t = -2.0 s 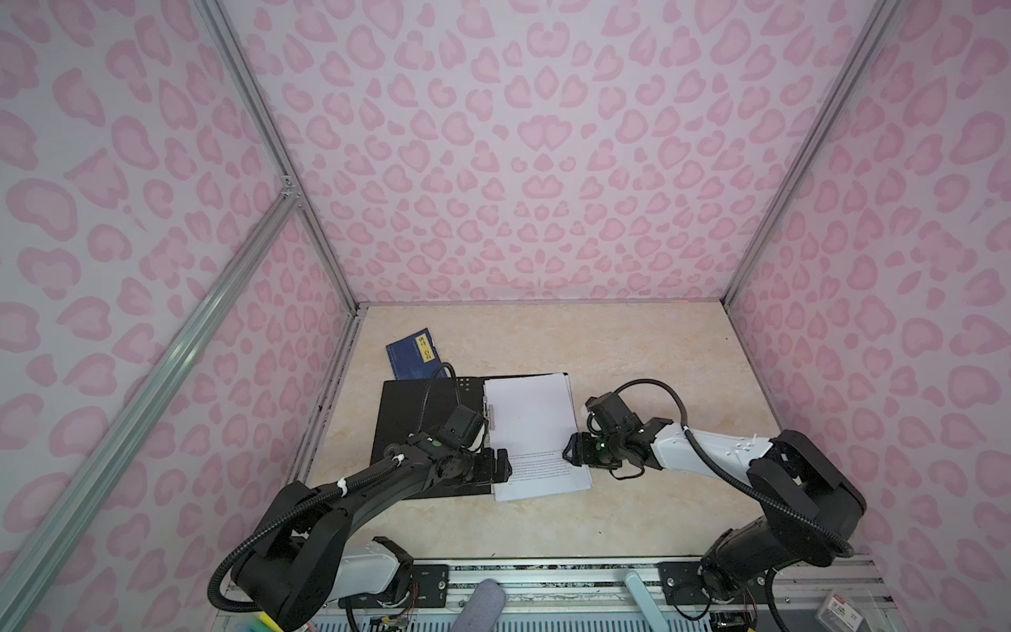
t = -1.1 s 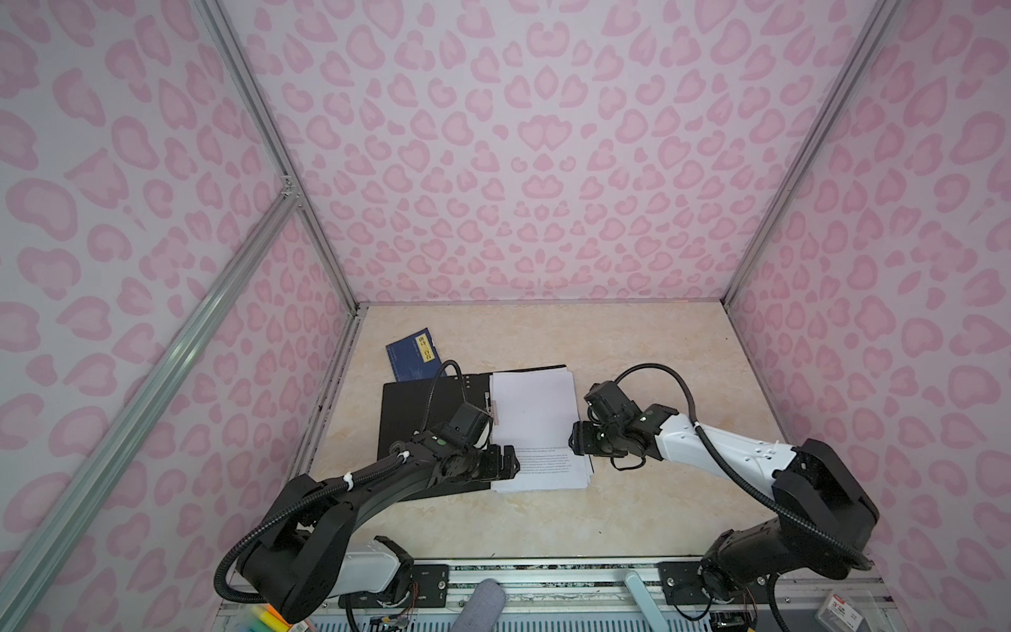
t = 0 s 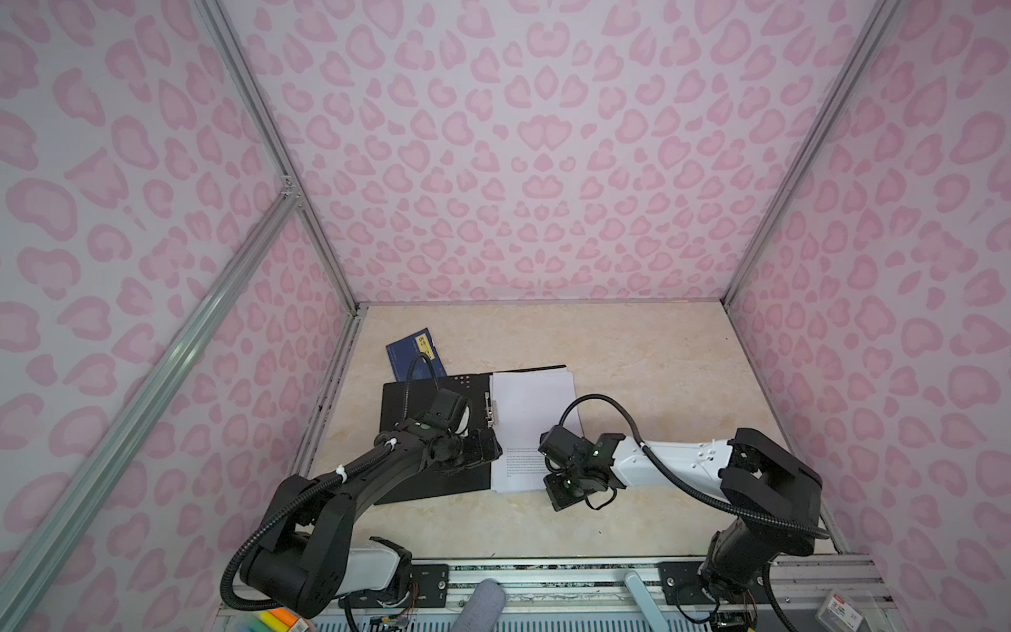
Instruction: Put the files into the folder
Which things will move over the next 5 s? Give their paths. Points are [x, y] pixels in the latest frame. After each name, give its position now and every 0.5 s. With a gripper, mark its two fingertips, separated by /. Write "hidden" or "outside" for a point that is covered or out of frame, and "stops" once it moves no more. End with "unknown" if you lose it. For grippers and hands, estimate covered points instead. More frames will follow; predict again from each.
red folder with black interior: [480, 431] [480, 431] [480, 431] [486, 432] [495, 432] [504, 433] [509, 436] stops
white printed paper sheets: [536, 428] [535, 426] [534, 424] [539, 425] [549, 428] [558, 431] [564, 438] stops
robot's left gripper: [466, 464]/[501, 452] [465, 465]/[499, 453] [465, 465]/[499, 453] [463, 424]/[494, 408] [475, 413]/[504, 396] [506, 413]/[535, 400] [515, 419]/[544, 404] [515, 419]/[544, 404] [516, 420]/[544, 405] [499, 437]/[529, 422] [504, 463]/[535, 455]
robot's right gripper: [555, 496]/[556, 496] [557, 485]/[557, 485] [557, 481]/[558, 480] [563, 435]/[587, 434] [582, 397]/[606, 404] [596, 387]/[616, 397] [591, 387]/[611, 396] [586, 385]/[605, 393] [589, 385]/[609, 394] [595, 425]/[619, 434] [594, 445]/[619, 454]

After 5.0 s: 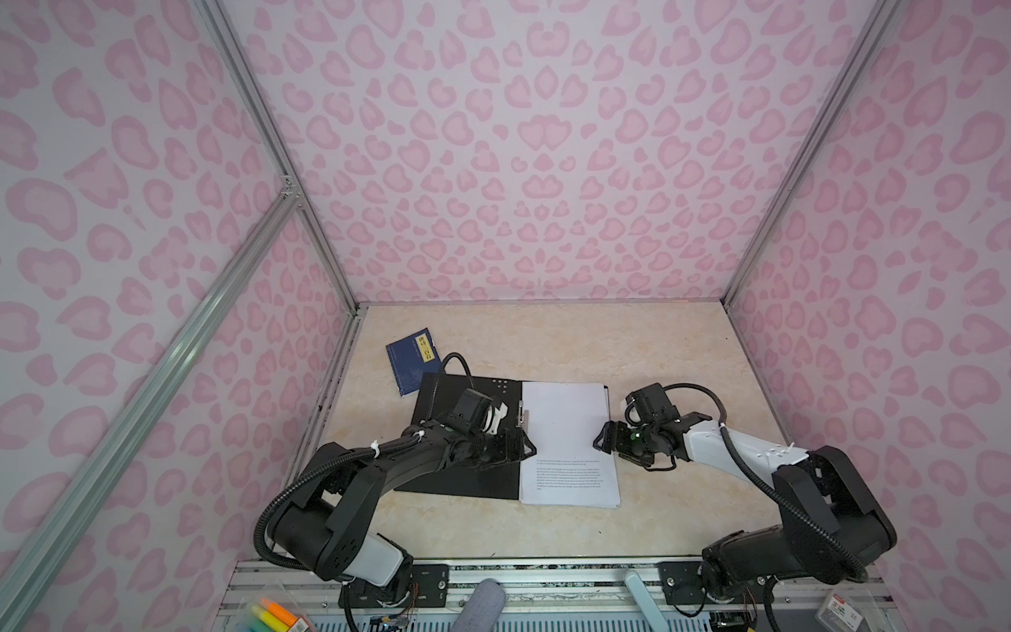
robot's left gripper: [505, 464]/[535, 455] [527, 465]/[558, 457] [527, 465]/[558, 457] [529, 466]/[559, 457] [531, 466]/[561, 457] [532, 465]/[561, 456] [519, 446]/[549, 434] [490, 452]/[516, 433] stops
robot's right gripper: [594, 445]/[619, 454] [607, 433]/[631, 445] [602, 449]/[627, 459] [601, 449]/[629, 458] [600, 450]/[632, 457] [600, 452]/[634, 456] [580, 414]/[598, 416] [533, 393]/[540, 394] [530, 400]/[535, 401] [523, 398]/[536, 400] [517, 396]/[529, 399]

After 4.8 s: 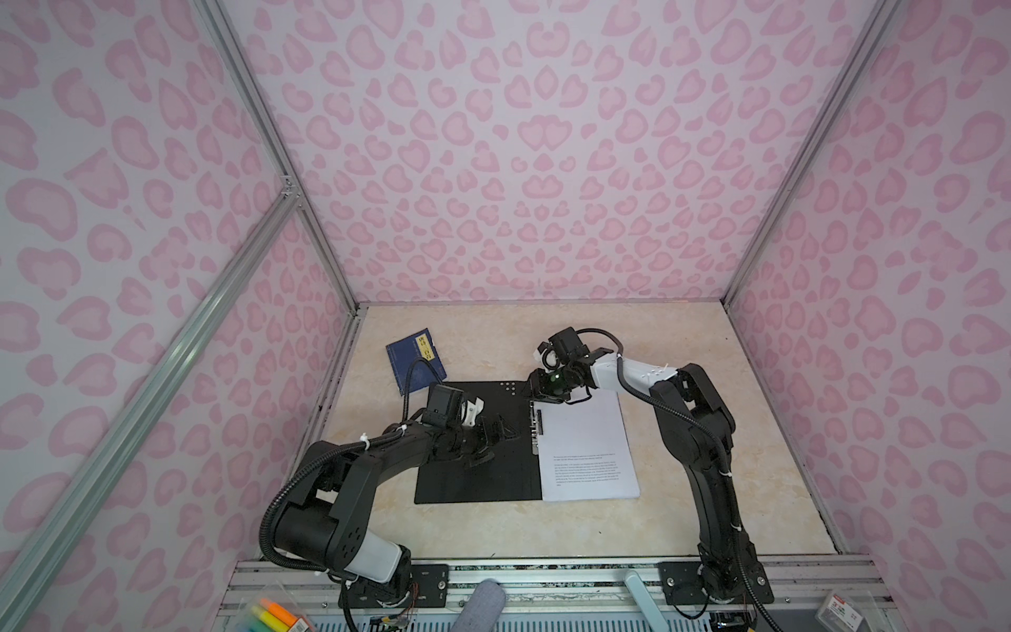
robot's left gripper: [494, 455]/[519, 436] [494, 455]/[519, 436] [487, 445]/[513, 424] [512, 410]/[526, 406] [528, 411]/[536, 410] stops
robot's right gripper: [520, 396]/[532, 399] [513, 395]/[525, 398] [522, 423]/[532, 425] [544, 412]/[550, 415] [536, 420]/[547, 430] [531, 422]/[541, 431] [531, 422]/[540, 431] [530, 424]/[538, 432] [530, 429]/[534, 433] [532, 436]/[533, 436] [535, 444]/[536, 444]

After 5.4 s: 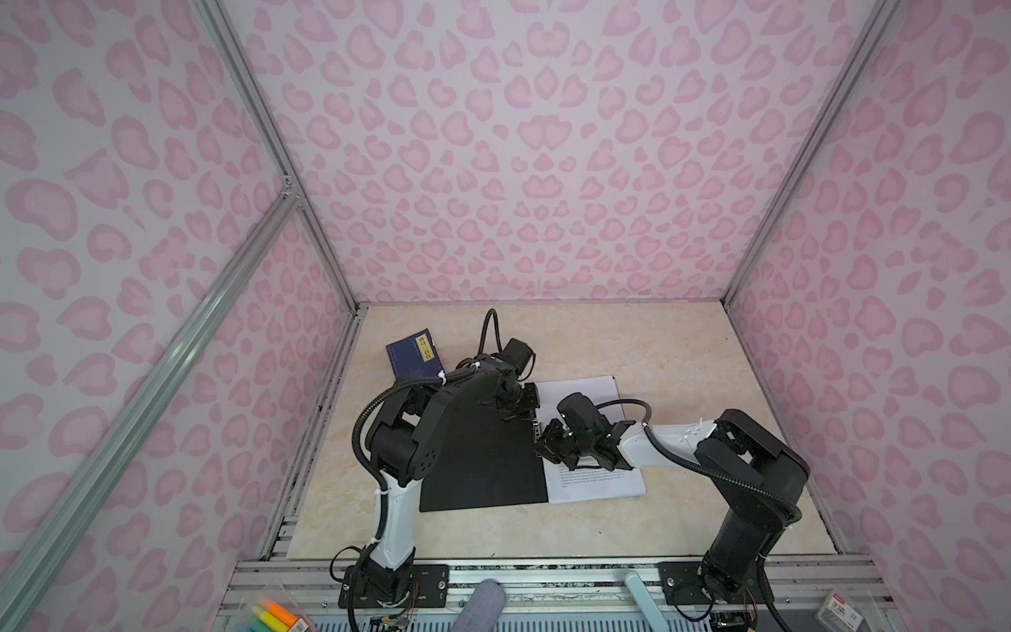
red folder with black interior: [528, 441] [528, 442] [524, 440] [523, 441] [523, 441] [523, 441] [523, 441] [530, 441] [545, 436] [560, 434] [577, 444]
robot's left gripper: [530, 419]/[531, 418] [530, 420]/[531, 419] [530, 420]/[531, 419] [531, 420]/[532, 420] [532, 414]/[536, 413] [501, 383]/[534, 372] [411, 426]/[443, 406] [424, 426]/[454, 409] [445, 428]/[474, 410] [535, 400]/[565, 392] [458, 365]/[493, 353]
robot's right gripper: [536, 452]/[536, 453] [541, 456]/[542, 456] [531, 454]/[532, 455] [525, 449]/[531, 453] [523, 442]/[541, 455] [579, 408]/[607, 425] [620, 426]/[647, 447] [618, 418]/[640, 439] [620, 406]/[642, 425] [601, 402]/[624, 422] [666, 356]/[692, 382]

